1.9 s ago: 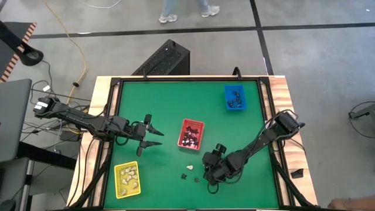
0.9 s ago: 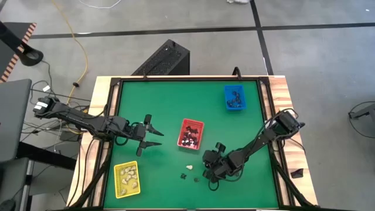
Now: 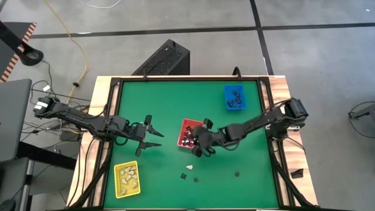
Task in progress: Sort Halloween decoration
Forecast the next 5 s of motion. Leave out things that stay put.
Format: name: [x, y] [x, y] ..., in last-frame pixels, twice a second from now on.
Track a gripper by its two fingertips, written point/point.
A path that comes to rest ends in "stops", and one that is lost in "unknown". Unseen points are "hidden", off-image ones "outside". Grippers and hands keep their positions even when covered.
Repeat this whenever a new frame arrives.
small white ghost: [190, 167] [190, 167] [190, 167] [190, 167] [190, 167] [190, 168] [169, 170] [143, 174] [127, 176] hidden hidden
robot's left gripper: [164, 137]/[161, 145] [167, 148]/[163, 156] [190, 166]/[187, 173] [192, 163]/[190, 170] [193, 165]/[191, 172] [193, 167]/[192, 171] [185, 170]/[184, 174] [137, 178]/[136, 182] [128, 174]/[128, 179] [132, 165]/[132, 171] [136, 164]/[136, 164]
robot's right gripper: [189, 139]/[191, 135] [190, 141]/[192, 134] [198, 152]/[200, 144] [202, 154]/[204, 147] [201, 151]/[203, 144] [201, 151]/[203, 144] [201, 152]/[203, 144] [199, 153]/[201, 146] [196, 158]/[199, 151] stops

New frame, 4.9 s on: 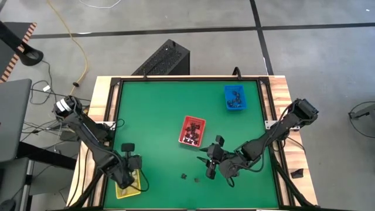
robot's left gripper: [135, 165]/[135, 165] [138, 164]/[138, 164] [140, 164]/[140, 164] [151, 156]/[151, 156] [151, 153]/[151, 153] [151, 154]/[151, 154] [166, 168]/[166, 168] [196, 183]/[195, 184] [202, 177]/[198, 184] [200, 180]/[196, 186] [197, 180]/[196, 182]
robot's right gripper: [198, 158]/[200, 150] [198, 157]/[200, 150] [205, 140]/[209, 136] [208, 126]/[209, 125] [207, 126]/[207, 126] [204, 123]/[205, 123] [205, 140]/[205, 140] [206, 155]/[206, 155] [206, 154]/[206, 154] [205, 151]/[205, 151] [205, 151]/[206, 150]

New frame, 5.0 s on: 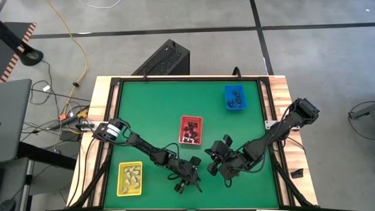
small dark round ornament: [196, 180] [194, 166] [211, 114] hidden hidden [234, 93] stops
robot's left gripper: [197, 180]/[196, 182] [197, 167]/[195, 169] [211, 114]/[211, 117] [234, 96]/[234, 98] [235, 93]/[237, 98] [208, 77]/[209, 85] [170, 68]/[173, 74] [146, 91]/[148, 97] [147, 125]/[146, 131] [151, 127]/[150, 133] [151, 124]/[150, 130]
robot's right gripper: [205, 151]/[206, 150] [211, 143]/[211, 142] [227, 113]/[228, 113] [239, 107]/[240, 106] [238, 111]/[240, 110] [234, 126]/[235, 124] [227, 160]/[229, 159] [202, 174]/[203, 172] [181, 182]/[181, 178] [182, 178]/[183, 174] [181, 172]/[182, 168]

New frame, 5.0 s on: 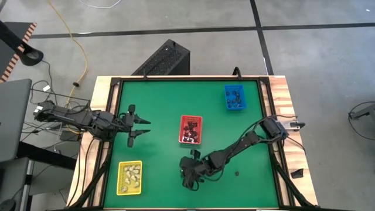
small black spider: [183, 176] [183, 176] [183, 176] [183, 176] [182, 176] [182, 176] [181, 174] [181, 174] [181, 174] [181, 174] [179, 166]
robot's right gripper: [181, 172]/[182, 168] [186, 171]/[187, 166] [181, 178]/[184, 169] [182, 181]/[183, 173] [181, 179]/[183, 171] [182, 177]/[183, 173] [179, 169]/[180, 164] [179, 177]/[181, 169] [179, 179]/[181, 170] [181, 177]/[182, 173] [180, 174]/[181, 169]

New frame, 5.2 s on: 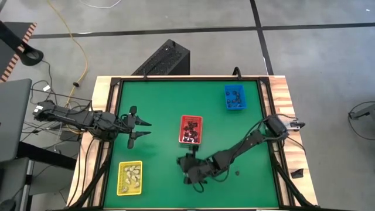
small black spider: [179, 161] hidden hidden [189, 125] stops
robot's right gripper: [178, 164]/[179, 160] [185, 133]/[187, 128] [190, 137]/[195, 129] [221, 176]/[228, 172] [233, 177]/[239, 175] [234, 175]/[241, 172] [234, 170]/[240, 167] [235, 169]/[238, 168] [229, 157]/[232, 156] [225, 114]/[228, 113] [234, 98]/[237, 97]

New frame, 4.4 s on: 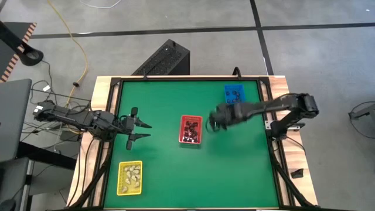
robot's left gripper: [152, 128]/[151, 135] [151, 129]/[150, 135] [146, 123]/[145, 130] [140, 118]/[139, 125] [139, 115]/[139, 121] [143, 116]/[144, 121] [146, 117]/[146, 123] [147, 121]/[148, 127] stops
robot's right gripper: [224, 122]/[226, 121] [233, 99]/[236, 98] [234, 99]/[237, 97] [228, 92]/[235, 88] [223, 107]/[226, 99] [224, 115]/[225, 113] [229, 117]/[229, 117] [230, 120]/[230, 119] stops

